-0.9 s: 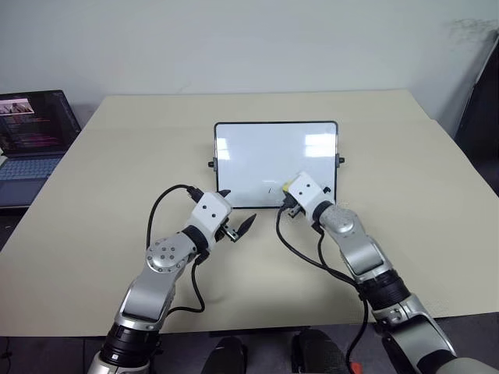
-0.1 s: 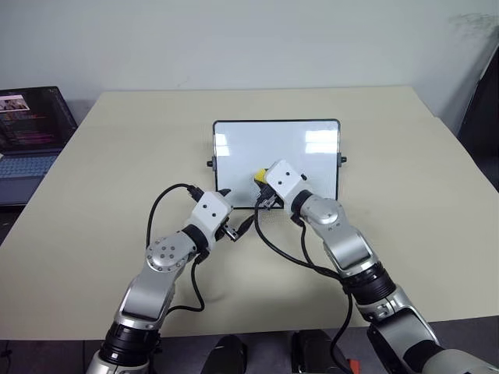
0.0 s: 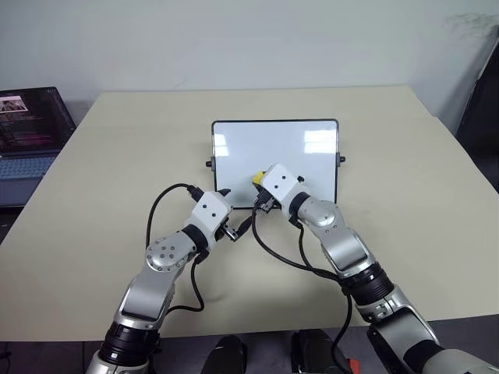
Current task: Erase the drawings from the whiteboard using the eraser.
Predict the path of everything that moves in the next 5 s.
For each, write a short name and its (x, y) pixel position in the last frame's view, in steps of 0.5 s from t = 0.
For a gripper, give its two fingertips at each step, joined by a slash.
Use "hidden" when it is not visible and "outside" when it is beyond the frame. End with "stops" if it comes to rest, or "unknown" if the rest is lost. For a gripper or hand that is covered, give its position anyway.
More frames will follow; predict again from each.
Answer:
yellow and black eraser: (264, 178) (259, 190) (271, 194) (281, 195) (293, 196) (285, 190) (273, 182) (275, 175) (342, 178) (371, 216) (369, 223)
left gripper: (231, 190)/(256, 213) (231, 190)/(256, 213) (230, 189)/(256, 213) (230, 188)/(256, 212) (231, 187)/(256, 210) (231, 187)/(257, 210) (231, 187)/(257, 210) (231, 188)/(257, 210) (243, 198)/(267, 222) (274, 203)/(293, 235) (282, 219)/(296, 255)
right gripper: (260, 185)/(268, 174) (255, 197)/(260, 184) (267, 200)/(272, 188) (277, 202)/(282, 189) (290, 202)/(294, 189) (282, 196)/(286, 184) (269, 189)/(274, 176) (271, 181)/(279, 169) (335, 184)/(350, 176) (363, 218)/(381, 216) (361, 224)/(379, 221)

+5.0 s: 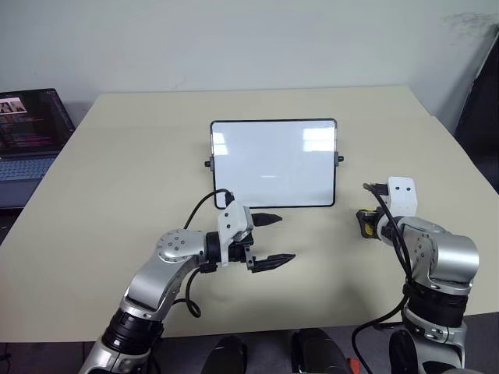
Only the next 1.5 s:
left gripper: (282, 219)/(296, 255) (281, 219)/(294, 256) (268, 210)/(283, 243) (218, 176)/(245, 200)
right gripper: (361, 224)/(379, 221) (356, 224)/(374, 222) (359, 209)/(388, 209) (387, 172)/(423, 174)

